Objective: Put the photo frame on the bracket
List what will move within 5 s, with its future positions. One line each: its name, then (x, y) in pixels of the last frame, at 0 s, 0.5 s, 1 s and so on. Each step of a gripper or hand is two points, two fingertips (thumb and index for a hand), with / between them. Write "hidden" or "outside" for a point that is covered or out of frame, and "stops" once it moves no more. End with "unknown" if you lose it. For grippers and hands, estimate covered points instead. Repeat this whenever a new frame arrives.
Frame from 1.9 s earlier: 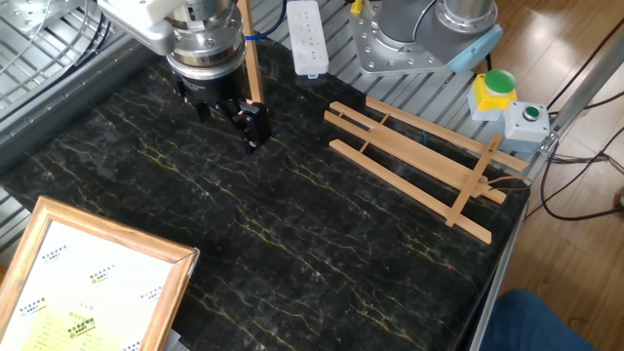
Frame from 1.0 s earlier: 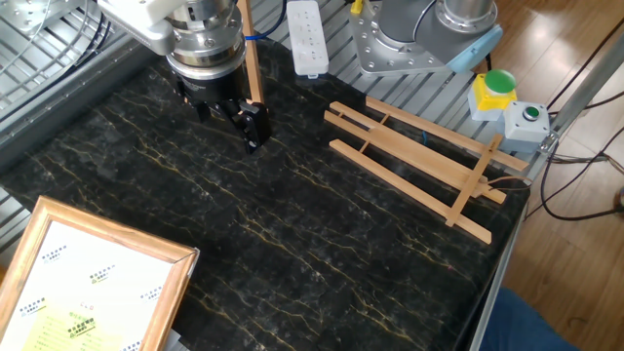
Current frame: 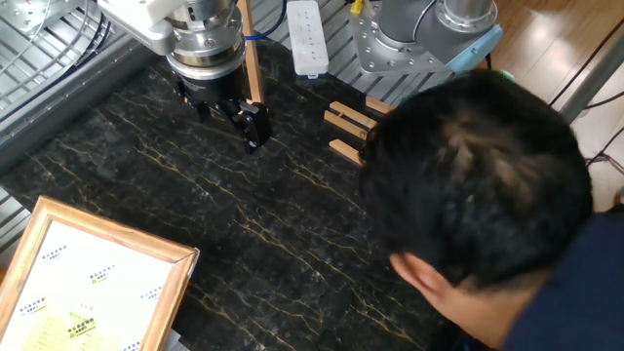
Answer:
gripper: (252, 149)/(209, 119) (244, 145)/(217, 126) (211, 134)/(210, 134) (200, 131)/(199, 131) (172, 132)/(171, 131) (145, 165)/(144, 165) (120, 185)/(119, 185) (118, 186)/(117, 187) (114, 183)/(113, 183) (141, 176)/(119, 194) (134, 189)/(111, 216)

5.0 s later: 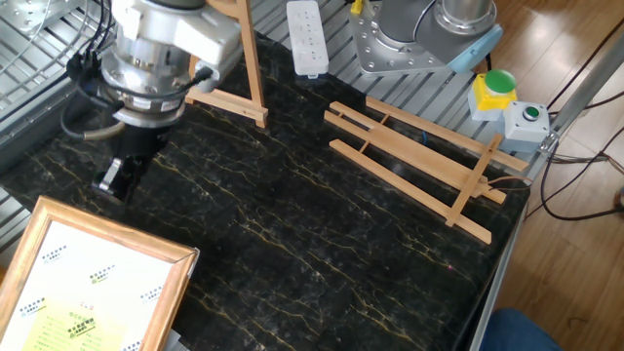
gripper: (134, 189)/(111, 216) (129, 205)/(108, 232) (143, 212)/(122, 237) (154, 213)/(134, 236) (153, 205)/(129, 227) (150, 199)/(122, 220) (148, 202)/(121, 224) (139, 208)/(113, 230) (134, 213)/(108, 235) (131, 221)/(105, 243) (129, 229)/(103, 251)

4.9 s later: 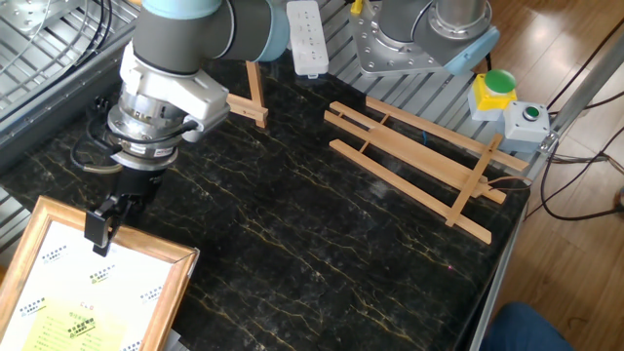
wooden photo frame: (82, 316) (82, 316) (82, 316) (82, 316) (81, 316) (80, 318) (79, 320) (76, 321) (70, 322) (62, 322) (46, 314)
gripper: (129, 227)/(103, 250) (128, 234)/(102, 255) (124, 237)/(101, 256) (123, 239)/(101, 258) (118, 243)/(96, 260) (114, 247)/(93, 262) (112, 249)/(93, 262) (109, 250)/(93, 261) (97, 254)/(94, 256) (83, 250)/(83, 250) (54, 248)/(53, 248)

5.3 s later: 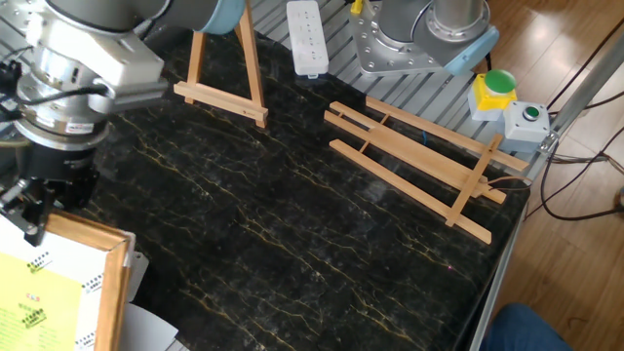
wooden photo frame: (35, 308) (33, 299) (35, 284) (53, 255) (68, 232) (84, 206) (96, 186) (98, 189) (91, 198) (89, 211) (95, 220)
black and white box with red button: (123, 278) (123, 278) (123, 278) (123, 278) (123, 278) (124, 277) (127, 275) (135, 271) stops
white paper sheet: (100, 338) (100, 338) (100, 338) (100, 338) (86, 342) (68, 345) (74, 339) (82, 334) (93, 331) (99, 331) (103, 330)
gripper: (28, 243)/(28, 244) (19, 234)/(19, 234) (39, 203)/(38, 203) (62, 176)/(61, 176) (83, 155)/(82, 155) (99, 131)/(98, 131) (113, 114)/(113, 115) (110, 122)/(109, 122) (98, 131)/(97, 131) (94, 141)/(93, 141) (100, 155)/(100, 155)

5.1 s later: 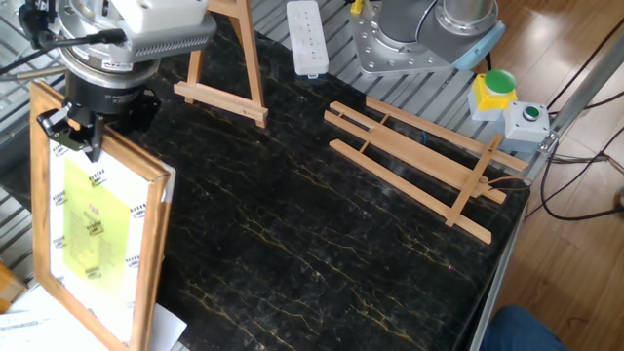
wooden photo frame: (97, 221) (94, 194) (103, 148) (123, 123) (139, 102) (152, 78) (171, 54) (182, 37) (181, 30) (179, 37) (175, 66)
black and white box with red button: (137, 270) (137, 270) (136, 265) (143, 250) (155, 236) (166, 229) stops
human hand on the right: outside outside outside outside outside outside outside outside outside (425, 274)/(407, 241) (259, 112)/(261, 97)
gripper: (101, 154)/(100, 154) (98, 119)/(97, 119) (105, 70)/(104, 70) (131, 41)/(130, 41) (131, 19)/(131, 19) outside outside outside outside outside outside

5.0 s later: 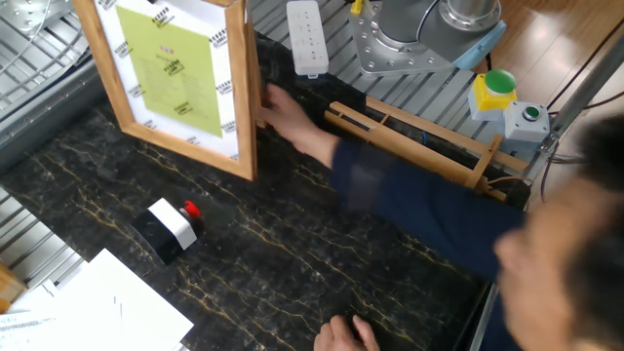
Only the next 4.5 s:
wooden photo frame: (175, 66) (174, 63) (179, 59) (194, 57) (208, 54) (218, 52) (222, 52) (225, 52) stops
small wooden easel: (225, 62) (236, 92) (243, 109) stops
large folded wooden easel: (427, 164) (427, 164) (428, 166) (430, 171) (432, 175) stops
human hand on the right: (259, 112)/(261, 97) (271, 146)/(270, 130) (295, 183)/(292, 168) (338, 223)/(333, 211) (382, 263)/(374, 255) (408, 287)/(400, 280) stops

